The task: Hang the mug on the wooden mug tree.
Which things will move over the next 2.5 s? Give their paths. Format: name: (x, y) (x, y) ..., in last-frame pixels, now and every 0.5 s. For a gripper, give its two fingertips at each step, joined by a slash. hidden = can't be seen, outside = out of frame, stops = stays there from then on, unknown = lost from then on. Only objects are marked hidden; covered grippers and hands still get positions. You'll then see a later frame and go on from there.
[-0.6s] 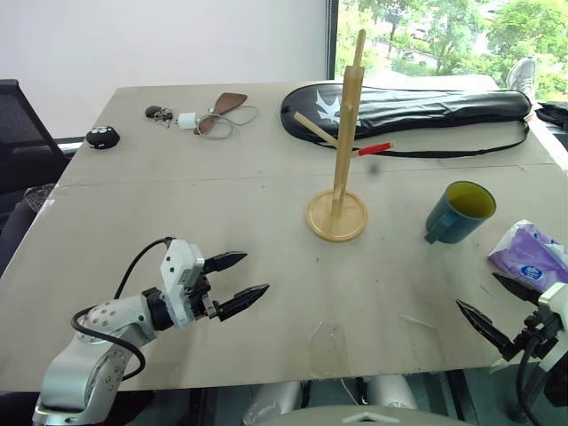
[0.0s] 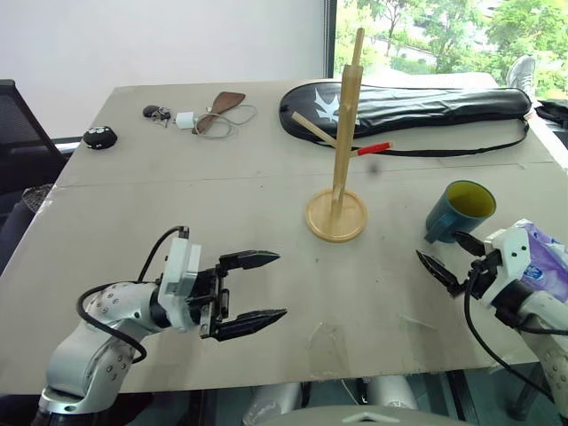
teal mug with yellow-green interior: (460, 212) (455, 200) (443, 130) (399, 142) (384, 168) (389, 184)
wooden mug tree: (343, 158) (343, 158) (343, 158) (344, 161) (350, 161) (359, 162)
left gripper: (280, 256)/(288, 311) (280, 250)/(290, 304) (260, 233)/(278, 282) (245, 236)/(263, 284) (243, 240)/(264, 283) (248, 239)/(273, 272)
right gripper: (415, 250)/(452, 233) (406, 229)/(423, 226) (396, 178)/(403, 173) (365, 184)/(375, 177) (369, 204)/(384, 185) (396, 226)/(418, 190)

